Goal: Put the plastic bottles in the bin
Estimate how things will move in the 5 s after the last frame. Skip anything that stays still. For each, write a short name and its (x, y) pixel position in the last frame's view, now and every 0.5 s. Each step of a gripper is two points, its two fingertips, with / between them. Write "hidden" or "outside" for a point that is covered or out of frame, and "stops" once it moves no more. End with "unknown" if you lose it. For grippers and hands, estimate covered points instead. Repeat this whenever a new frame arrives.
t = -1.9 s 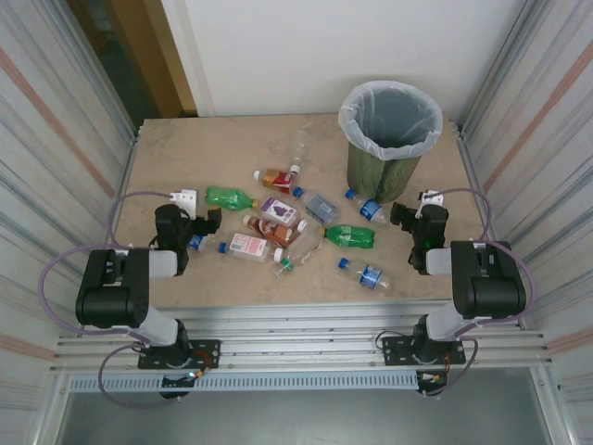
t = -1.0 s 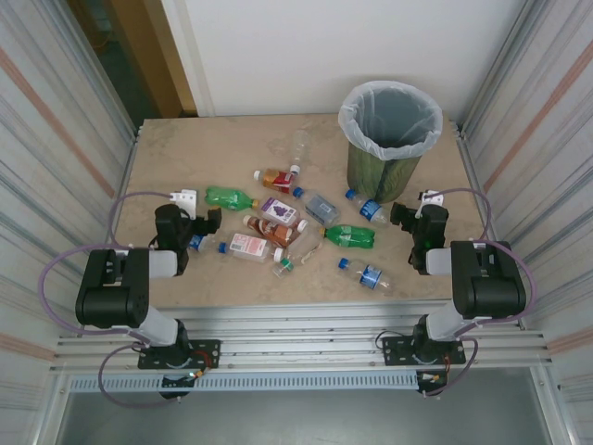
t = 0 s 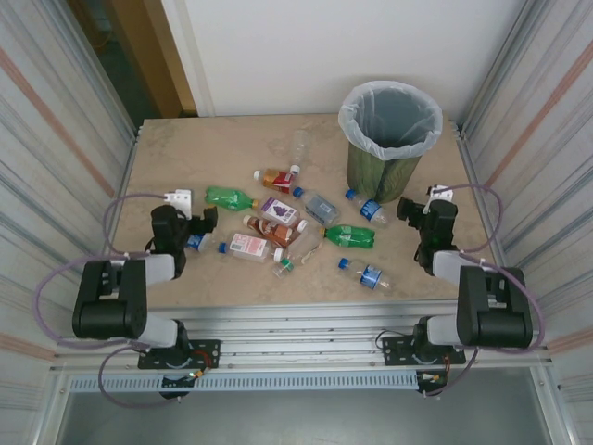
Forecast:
clear bottle with blue label: (197, 243) (197, 243) (197, 243) (197, 243) (193, 244) (191, 238) (219, 208) (257, 183) (269, 174) (276, 167) (298, 149)
robot's left gripper: (180, 204)/(210, 206) (155, 215)/(185, 201) (165, 257)/(191, 236) (178, 248)/(203, 228) (181, 249)/(204, 231) (184, 246)/(197, 235) (197, 209)/(209, 199) (258, 175)/(269, 169) (267, 170)/(277, 164) (266, 170)/(286, 158) (246, 151)/(270, 147)
robot's right gripper: (409, 198)/(440, 205) (424, 190)/(456, 203) (417, 205)/(449, 218) (411, 210)/(444, 223) (400, 207)/(434, 218) (386, 204)/(421, 212) (347, 203)/(381, 204) (265, 209)/(289, 200) (263, 204)/(274, 200) (267, 200)/(275, 198) (289, 187)/(297, 187)

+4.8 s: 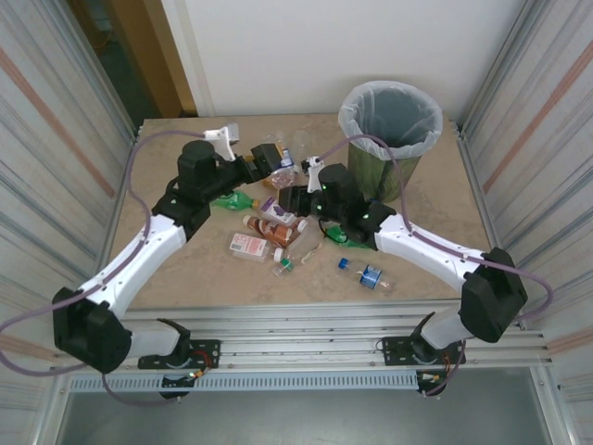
clear bottle with blue label: (281, 163) (332, 121) (357, 111) (380, 102) (393, 98) (391, 100) hidden hidden hidden hidden hidden
robot's left gripper: (259, 157)/(280, 150) (212, 147)/(244, 144) (193, 163)/(227, 157) (188, 172)/(221, 165) (191, 177)/(223, 170) (190, 181)/(221, 172) (195, 194)/(224, 180) (209, 211)/(233, 193) (214, 207)/(238, 190) (212, 202)/(227, 188) (215, 197)/(226, 186)
robot's right gripper: (280, 192)/(288, 191) (316, 164)/(326, 164) (367, 124)/(378, 126) (388, 122)/(398, 125) (390, 122)/(400, 124) (385, 129)/(403, 131) (380, 120)/(409, 124) (381, 121)/(419, 125) (373, 145)/(411, 146) (359, 151)/(398, 150) (349, 157)/(387, 153)

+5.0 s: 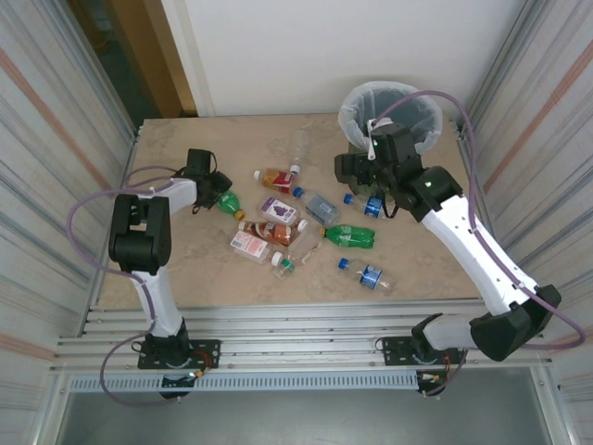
green plastic bottle: (224, 197) (231, 188) (238, 179) (245, 171) (251, 170) (266, 163) (344, 119) (392, 94) (393, 96) (393, 98) hidden
robot's left gripper: (215, 196)/(225, 185) (218, 172)/(228, 160) (233, 165)/(243, 154) (239, 166)/(250, 155) (238, 164)/(249, 153) (231, 162)/(250, 145) (218, 157)/(242, 144) (225, 164)/(249, 151) (226, 165)/(251, 153) (230, 170)/(255, 157) (245, 146)/(272, 139)
robot's right gripper: (344, 161)/(381, 157) (287, 183)/(318, 177) (253, 199)/(272, 195) (245, 201)/(258, 198) (245, 203)/(253, 201) (264, 195)/(273, 194) (332, 147)/(342, 147) (383, 130)/(394, 132) (384, 132)/(395, 134) (382, 131)/(401, 134) (383, 129)/(410, 132)

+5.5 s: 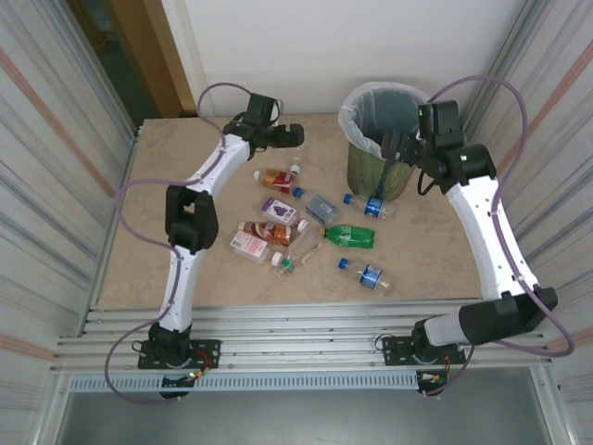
clear bottle with white cap: (298, 150) (298, 150) (298, 150) (297, 150) (296, 149) (307, 136) (331, 114) (354, 91) (373, 87) (383, 95) hidden
robot's left gripper: (270, 137)/(297, 136) (279, 147)/(305, 148) (286, 157)/(309, 157) (289, 157)/(304, 156) (288, 157)/(303, 156) (286, 130)/(301, 130) (292, 111)/(308, 113) (335, 86)/(351, 93) (361, 101)/(374, 107) (366, 102)/(386, 112) (361, 99)/(385, 111)
robot's right gripper: (393, 144)/(431, 150) (385, 155)/(424, 160) (388, 156)/(427, 163) (389, 158)/(429, 165) (388, 159)/(427, 166) (390, 158)/(429, 165) (395, 163)/(434, 173) (409, 169)/(448, 182) (411, 172)/(450, 185) (408, 172)/(447, 184) (401, 175)/(440, 186)

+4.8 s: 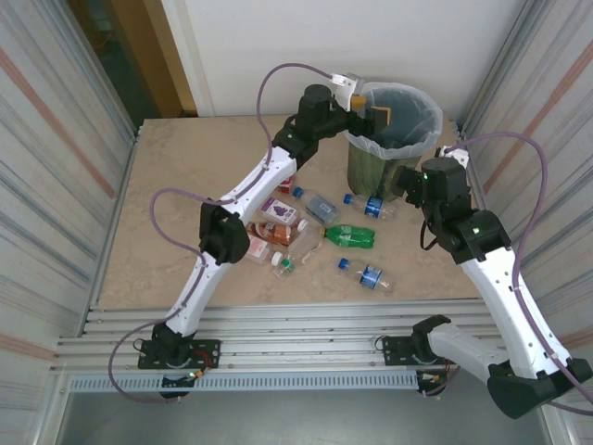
clear bottle with blue label: (367, 275) (367, 275) (367, 275) (367, 275) (367, 275) (369, 266) (371, 255) (372, 254) (372, 254) (372, 253) (376, 248)
robot's left gripper: (365, 100)/(387, 112) (326, 86)/(354, 97) (238, 150)/(268, 147) (209, 161)/(240, 154) (204, 168)/(234, 159) (201, 170)/(229, 159) (203, 171)/(231, 161) (203, 171)/(231, 160) (205, 171)/(232, 160) (208, 173)/(236, 163) (211, 175)/(238, 165)
robot's right gripper: (406, 173)/(445, 185) (383, 185)/(421, 191) (360, 238)/(397, 238) (367, 277)/(404, 280) (362, 286)/(398, 288) (363, 279)/(397, 282) (365, 266)/(398, 270) (363, 255)/(396, 263) (365, 241)/(388, 265) (371, 239)/(388, 267) (370, 241)/(385, 266)

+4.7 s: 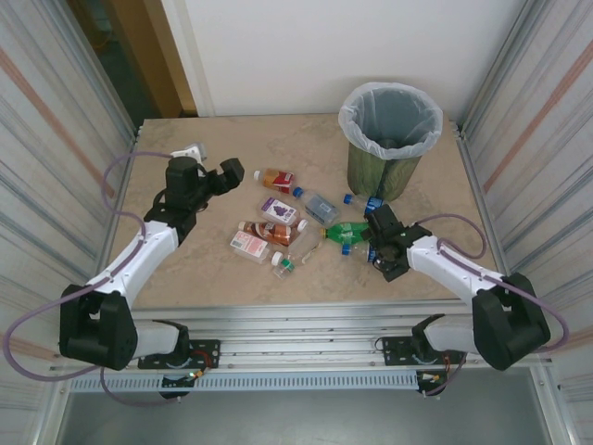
clear bottle with blue label: (372, 253) (380, 244) (389, 235) (400, 215) (420, 142) hidden hidden hidden hidden hidden hidden
robot's left gripper: (210, 174)/(237, 164) (211, 175)/(238, 165) (210, 175)/(237, 165) (205, 176)/(232, 165) (200, 177)/(226, 165) (205, 179)/(230, 168) (208, 186)/(233, 175) (208, 188)/(233, 177) (204, 203)/(229, 191) (204, 217)/(228, 203) (205, 217)/(228, 203)
robot's right gripper: (371, 238)/(387, 266) (372, 245)/(385, 267) (377, 250)/(386, 264) (400, 201)/(413, 213) (417, 125)/(433, 134) (399, 96)/(414, 102) (382, 104)/(405, 109) (371, 108)/(401, 112) (336, 143)/(374, 141) (344, 215)/(378, 213) (331, 222)/(362, 218)

